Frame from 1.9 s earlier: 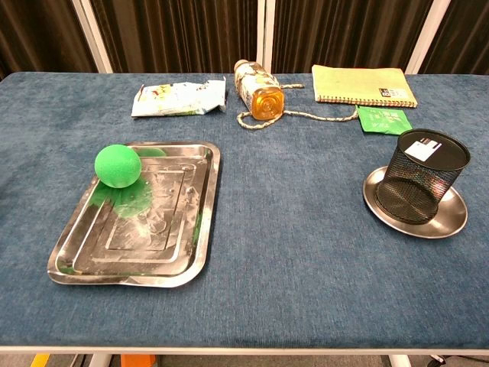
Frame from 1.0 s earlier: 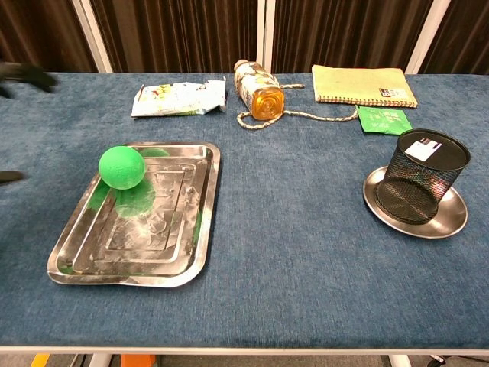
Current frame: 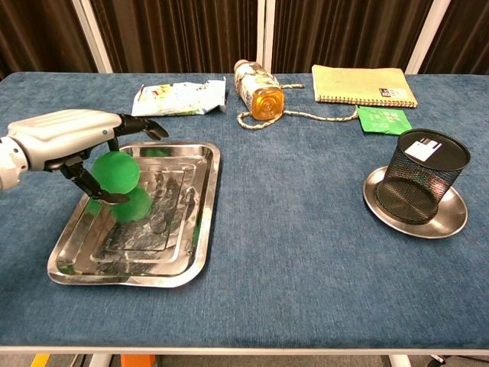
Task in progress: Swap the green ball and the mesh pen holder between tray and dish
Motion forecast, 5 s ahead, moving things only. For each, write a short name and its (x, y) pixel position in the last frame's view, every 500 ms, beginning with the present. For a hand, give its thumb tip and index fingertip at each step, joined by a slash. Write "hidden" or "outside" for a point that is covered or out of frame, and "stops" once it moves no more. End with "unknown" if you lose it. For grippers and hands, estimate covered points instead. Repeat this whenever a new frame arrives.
green ball: (115, 173) (112, 179) (123, 173) (214, 167) (257, 184) (275, 196) stops
black mesh pen holder: (421, 177) (421, 177) (421, 177) (421, 177) (421, 177) (421, 177) (421, 177) (421, 177) (421, 177) (421, 175) (419, 167)
left robot hand: (129, 199)/(168, 136) (140, 195)/(165, 154) (154, 186)/(176, 150) (245, 180)/(267, 143) (290, 195)/(309, 157) (310, 204)/(329, 164) (308, 202)/(332, 153) (222, 173)/(246, 106) (25, 163)/(47, 85) outside outside
right robot hand: outside outside outside outside outside outside outside outside outside (436, 184)/(384, 114) (418, 176)/(378, 128)

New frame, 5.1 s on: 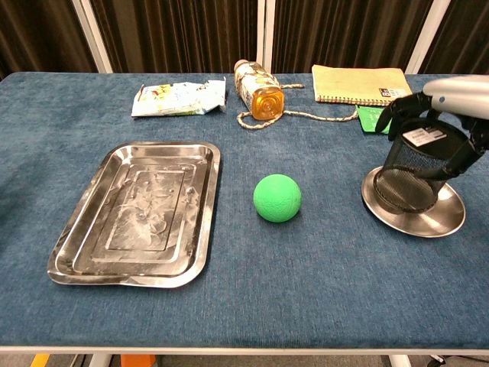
green ball: (277, 198) (277, 198) (277, 198) (277, 198) (277, 198) (277, 198) (277, 198) (279, 199) (280, 182) (393, 170) (407, 183)
black mesh pen holder: (419, 165) (366, 119) (283, 116) (255, 127) (258, 128) stops
right robot hand: (414, 174)/(377, 131) (361, 127)/(328, 82) (278, 128)/(246, 86) (263, 131)/(219, 65) (290, 134)/(234, 49) (321, 209)/(258, 130) (301, 221)/(247, 155) (289, 224)/(249, 182) (285, 206)/(253, 174) (396, 193)/(366, 158) (410, 204)/(378, 167)

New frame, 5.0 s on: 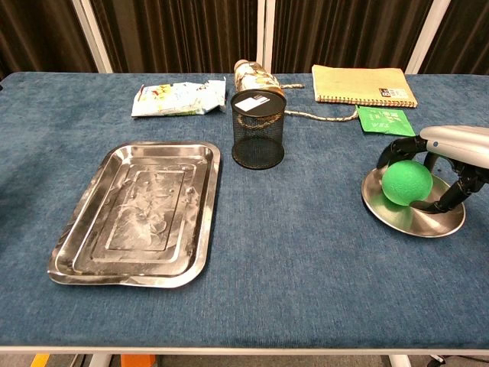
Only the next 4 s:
black mesh pen holder: (258, 128) (258, 128) (258, 128) (258, 128) (258, 128) (259, 130) (225, 112) (126, 158) (138, 163)
left robot hand: outside (34, 127)/(53, 48) (163, 115)/(194, 46) (214, 127)/(246, 64) (244, 141)/(280, 87) (253, 135)/(281, 93) (216, 121)/(248, 70) (111, 171)/(151, 115) (110, 182)/(152, 91)
right robot hand: (410, 204)/(378, 167) (441, 205)/(397, 114) outside outside outside outside outside outside outside

